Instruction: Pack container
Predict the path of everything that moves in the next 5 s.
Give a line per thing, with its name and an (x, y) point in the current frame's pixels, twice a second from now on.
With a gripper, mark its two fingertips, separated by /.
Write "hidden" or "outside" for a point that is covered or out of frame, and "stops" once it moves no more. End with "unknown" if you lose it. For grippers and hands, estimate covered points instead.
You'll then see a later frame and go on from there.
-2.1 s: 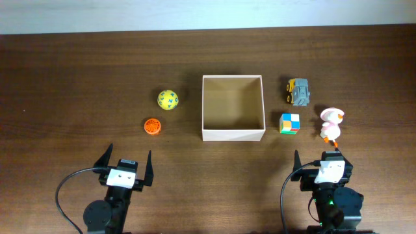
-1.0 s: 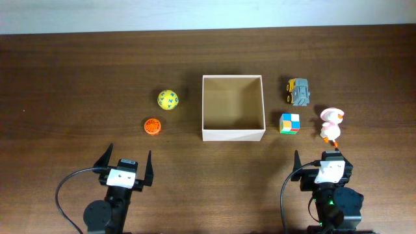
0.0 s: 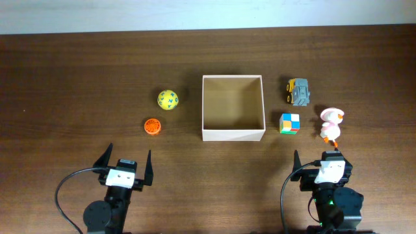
grey and yellow toy truck: (298, 92) (298, 92) (298, 92) (298, 92) (298, 92) (298, 92) (299, 92) (292, 93) (265, 94) (245, 96) (244, 99)
robot's left gripper: (113, 145)/(148, 151) (97, 129)/(135, 131) (89, 70)/(128, 72) (90, 66)/(126, 66) (91, 69)/(127, 70) (93, 77)/(129, 78) stops
robot's right gripper: (297, 152)/(332, 150) (308, 139)/(346, 139) (310, 84)/(348, 84) (295, 74)/(328, 74) (293, 85)/(321, 87) (290, 90)/(311, 92) (290, 95)/(305, 96) (294, 88)/(306, 90) (261, 74)/(273, 74) (237, 104)/(249, 104) (240, 100)/(257, 99)

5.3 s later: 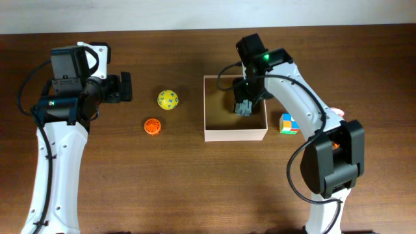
white duck toy with pink hat: (332, 126) (331, 126) (331, 125) (330, 125) (318, 119) (281, 103) (245, 87) (218, 102) (219, 107) stops
robot's right gripper: (239, 96)/(258, 93) (292, 61)/(320, 64) (331, 105)/(357, 114) (314, 132)/(336, 140) (324, 132)/(327, 133) (326, 105)/(326, 105) (252, 89)/(252, 89) (220, 110)/(220, 110) (215, 105)/(233, 101) (300, 90)/(324, 95) (286, 120)/(307, 123)

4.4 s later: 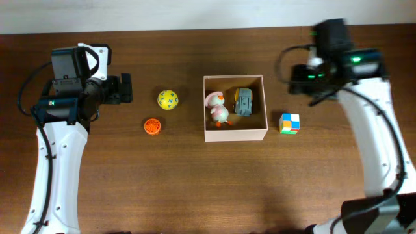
multicoloured puzzle cube: (289, 124) (289, 124) (289, 124) (289, 124) (296, 107) hidden (244, 115) hidden (229, 127) stops
robot's left gripper: (94, 82)/(129, 82) (94, 82)/(129, 82) (94, 82)/(129, 82) (94, 82)/(129, 83) (94, 83)/(129, 83) (94, 83)/(129, 83) (94, 83)/(129, 83) (94, 83)/(129, 83) (101, 80)/(135, 81) (124, 81)/(156, 82) (145, 83)/(171, 88)
robot's right gripper: (295, 87)/(319, 91) (286, 119)/(308, 122) (281, 125)/(300, 127) (283, 127)/(295, 128) (289, 105)/(302, 106) (247, 105)/(260, 104) (237, 118)/(249, 117) (226, 124)/(243, 121) (235, 90)/(261, 87) (310, 77)/(342, 88) (326, 82)/(359, 98)

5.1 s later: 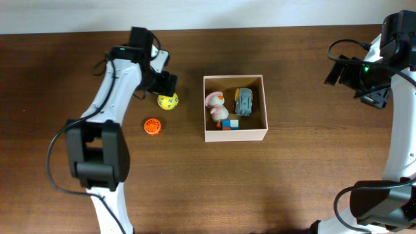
yellow ball with blue letters: (168, 99) (166, 99) (163, 94) (200, 85) (220, 89) (225, 97) (227, 98) stops
robot's left gripper: (150, 87)/(175, 92) (159, 98)/(173, 101) (159, 89)/(168, 90) (198, 68)/(207, 72) (219, 80)/(228, 85) (208, 76)/(232, 91) (139, 79)/(169, 85) (135, 110)/(158, 110) (143, 122)/(165, 123) (147, 129)/(162, 129) (146, 130)/(160, 130)

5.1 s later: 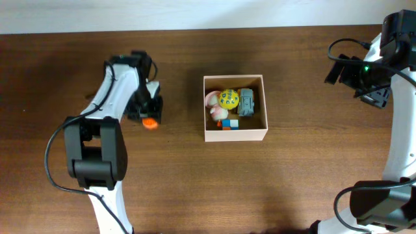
round orange plastic toy: (150, 121) hidden hidden (237, 118) stops
robot's left gripper: (145, 122)/(160, 122) (193, 79)/(208, 84) (227, 102)/(244, 113) (198, 69)/(228, 84) (92, 55)/(136, 56) stops
robot's right gripper: (327, 81)/(359, 97) (327, 81)/(359, 97) (327, 81)/(359, 97) (326, 79)/(359, 95) (341, 101)/(383, 109) (345, 122)/(391, 129) (352, 115)/(405, 116) (308, 133)/(349, 122) (289, 158)/(322, 149) (287, 160)/(319, 152) (287, 160)/(319, 152)

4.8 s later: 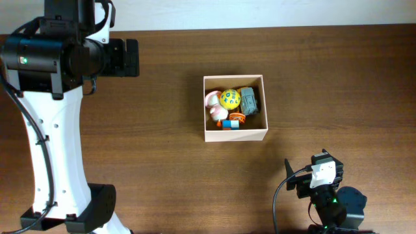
robot's left gripper: (92, 57)/(135, 58) (92, 57)/(135, 58) (86, 30)/(131, 30) (91, 97)/(129, 93) (97, 149)/(132, 143) (96, 155)/(131, 149) stops

